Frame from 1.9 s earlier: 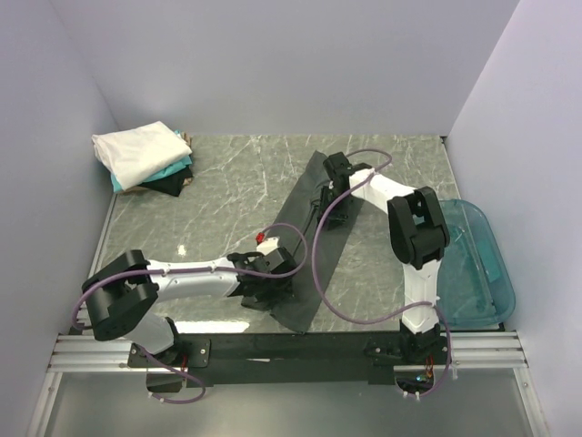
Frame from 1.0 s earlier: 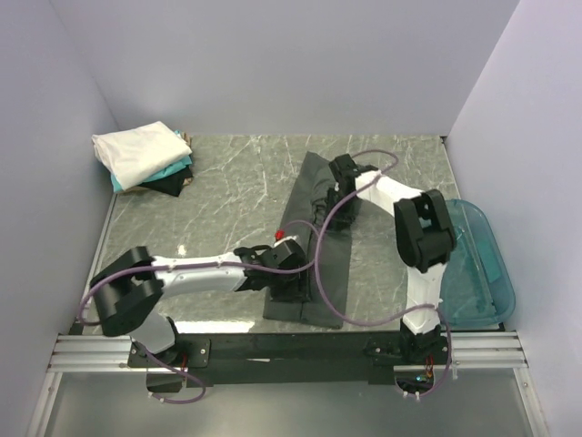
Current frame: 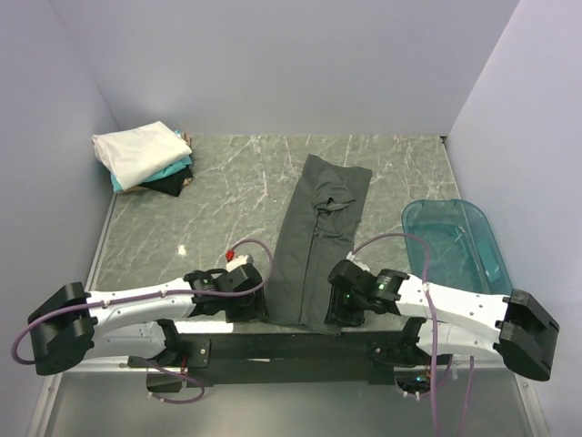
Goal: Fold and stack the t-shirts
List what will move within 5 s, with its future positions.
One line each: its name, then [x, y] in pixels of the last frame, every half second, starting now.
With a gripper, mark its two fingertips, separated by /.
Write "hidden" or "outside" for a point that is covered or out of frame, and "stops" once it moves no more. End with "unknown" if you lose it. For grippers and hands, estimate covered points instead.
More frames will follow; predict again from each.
dark grey t-shirt: [318, 244] [318, 244] [318, 244] [318, 244] [318, 244] [318, 246] [317, 249] [321, 241] [322, 230] [323, 220] [324, 217]
robot's left gripper: [248, 318]/[267, 315] [253, 315]/[272, 312] [255, 314]/[273, 311] [256, 314]/[269, 312] [265, 315]/[269, 315] [267, 316]/[267, 316] [263, 315]/[263, 315] [271, 304]/[271, 304] [276, 264]/[276, 264] [288, 221]/[288, 221] [293, 209]/[293, 209]
robot's right gripper: [326, 320]/[336, 323] [330, 330]/[340, 333] [332, 330]/[343, 334] [330, 333]/[334, 334] [332, 333]/[334, 334] [336, 335]/[336, 335] [333, 339]/[333, 339] [337, 327]/[337, 327] [345, 282]/[345, 282] [351, 241]/[351, 241] [354, 227]/[354, 227]

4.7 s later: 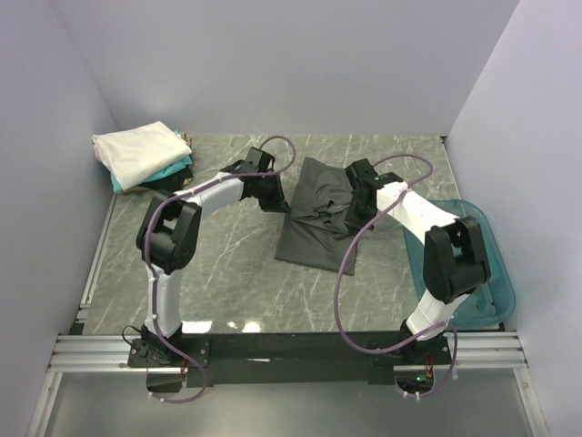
robot's left gripper: [290, 211]/[290, 211] [281, 209]/[295, 204] [271, 220]/[287, 215] [291, 230]/[305, 227] [289, 244]/[303, 241] [288, 244]/[302, 241] [284, 244]/[299, 241] [272, 252]/[287, 250] [269, 255]/[285, 252] stops
robot's right gripper: [352, 232]/[352, 232] [346, 218]/[360, 223] [337, 213]/[353, 218] [321, 231]/[336, 235] [325, 224]/[340, 228] [332, 195]/[346, 200] [343, 207]/[358, 213] [345, 266]/[360, 272] [344, 267]/[355, 273] [346, 271]/[348, 272] [344, 271]/[346, 271]

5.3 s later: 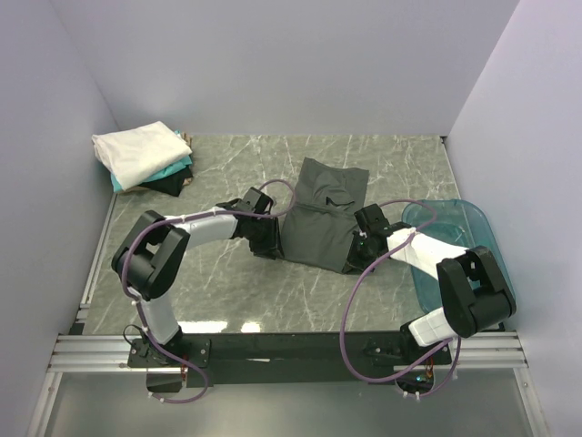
dark grey t-shirt: [324, 217] [324, 217] [320, 226] [315, 241] [311, 262] [312, 259] [314, 256] [314, 252] [314, 247] stops
robot's left gripper: [275, 258]/[283, 256] [279, 256]/[280, 256] [272, 259]/[272, 259] [269, 275]/[269, 275] [267, 297]/[267, 297] [270, 278]/[270, 278] [270, 253]/[270, 253] [269, 233]/[269, 233] [272, 225]/[272, 225] [252, 226]/[274, 217] [255, 239]/[275, 230]
robot's right gripper: [344, 271]/[345, 271] [345, 271]/[345, 271] [348, 277]/[348, 277] [347, 291]/[347, 291] [357, 303]/[357, 303] [361, 279]/[361, 279] [362, 250]/[362, 250] [356, 229]/[356, 229] [353, 220]/[353, 220] [346, 204]/[362, 210] [323, 234]/[339, 236]

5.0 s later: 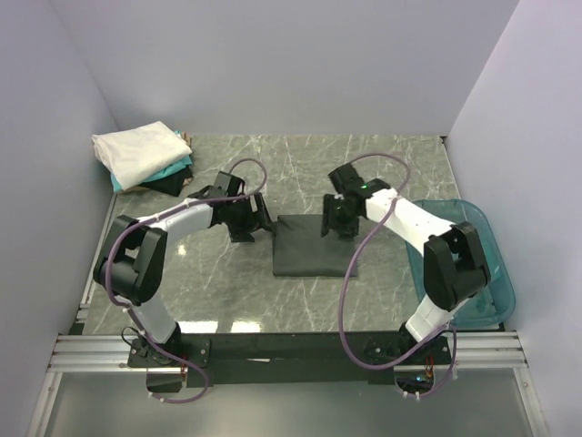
dark grey t-shirt: [314, 246] [315, 250] [315, 250] [315, 250] [316, 250] [297, 235] [263, 205] [232, 182] [202, 160] [175, 139] [168, 134]
robot's left gripper: [255, 239]/[275, 230] [259, 246]/[279, 236] [267, 241]/[286, 231] [278, 234]/[294, 226] [288, 229]/[289, 228] [266, 216]/[267, 216] [239, 176]/[240, 176] [203, 148]/[203, 147] [181, 130]/[182, 130] [157, 113]/[157, 113] [143, 108]/[143, 107]
robot's right gripper: [323, 234]/[339, 236] [307, 263]/[322, 263] [306, 263]/[321, 264] [306, 263]/[321, 264] [305, 261]/[321, 261] [316, 218]/[335, 221] [319, 196]/[339, 197] [321, 191]/[341, 192] [336, 181]/[356, 182] stops

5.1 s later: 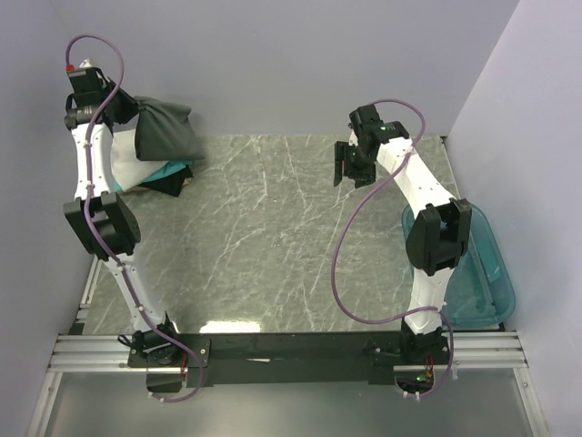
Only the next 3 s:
dark grey t-shirt: [166, 132] [160, 133] [154, 135] [148, 137] [147, 147] stops
robot's left gripper: [142, 106]/[142, 106] [125, 94]/[125, 94] [123, 112]/[123, 112] [112, 117]/[113, 116] [92, 139]/[107, 118] [120, 155]/[142, 136] [219, 187]/[246, 177]

